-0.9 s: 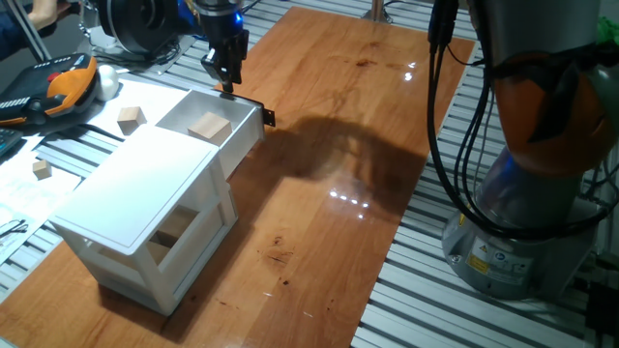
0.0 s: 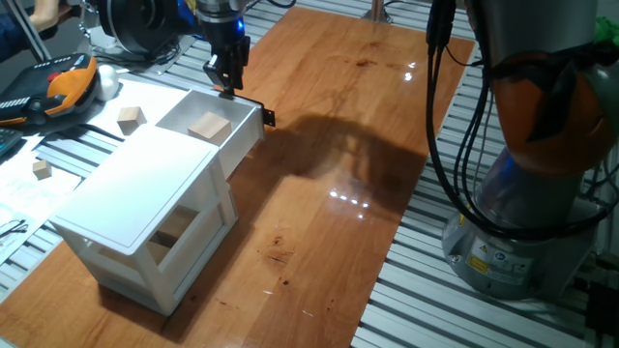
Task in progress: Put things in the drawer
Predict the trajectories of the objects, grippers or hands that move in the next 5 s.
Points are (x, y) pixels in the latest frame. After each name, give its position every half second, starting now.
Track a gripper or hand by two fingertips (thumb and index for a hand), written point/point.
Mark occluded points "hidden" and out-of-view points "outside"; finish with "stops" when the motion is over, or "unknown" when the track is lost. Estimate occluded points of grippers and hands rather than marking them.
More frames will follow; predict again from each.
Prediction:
white drawer with black handle: (192, 151) (192, 151) (192, 151) (190, 152) (188, 154) (185, 158) (181, 163) (176, 167) (172, 172) (165, 180) (160, 186)
wooden block: (210, 130) (210, 130) (210, 130) (209, 131) (207, 133) (203, 137) (199, 141) (194, 145) (191, 149) hidden hidden
human hand: (69, 10)/(61, 1) (69, 10)/(62, 1) (70, 10)/(63, 1) (71, 11)/(65, 1) (69, 12)/(70, 1) (67, 14)/(71, 2) (64, 15)/(68, 3) (61, 16)/(65, 4) (59, 17)/(62, 5) (54, 20)/(58, 8) (51, 22)/(55, 10)
gripper: (229, 93)/(236, 86) (229, 95)/(236, 88) (230, 97)/(234, 94) (230, 98)/(232, 96) (228, 99)/(230, 98) (225, 103)/(226, 101) (218, 105)/(220, 103) (213, 108)/(214, 106) (209, 112)/(210, 110) (203, 117)/(204, 115) (197, 121)/(198, 119)

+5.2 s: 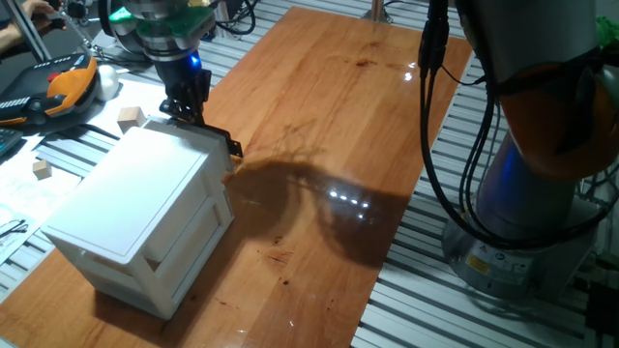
white drawer with black handle: (158, 189) (155, 192) (152, 196) (150, 200) (148, 203) (146, 205) stops
human hand: (49, 22)/(54, 11) (48, 23)/(53, 13) (47, 25)/(52, 14) (46, 26)/(52, 15) (45, 27)/(51, 16) (45, 27)/(51, 16) (45, 26)/(50, 15) (43, 25)/(49, 14) (42, 24)/(47, 12) (36, 14)/(42, 4) (29, 9)/(35, 1)
gripper: (196, 122)/(197, 120) (194, 128)/(196, 126) (192, 132)/(193, 131) (190, 136)/(192, 135) (188, 139)/(190, 138) (187, 141)/(189, 139) (185, 143)/(190, 139) (181, 145)/(191, 136) (178, 135)/(189, 127) (180, 107)/(185, 103) (180, 71)/(180, 71)

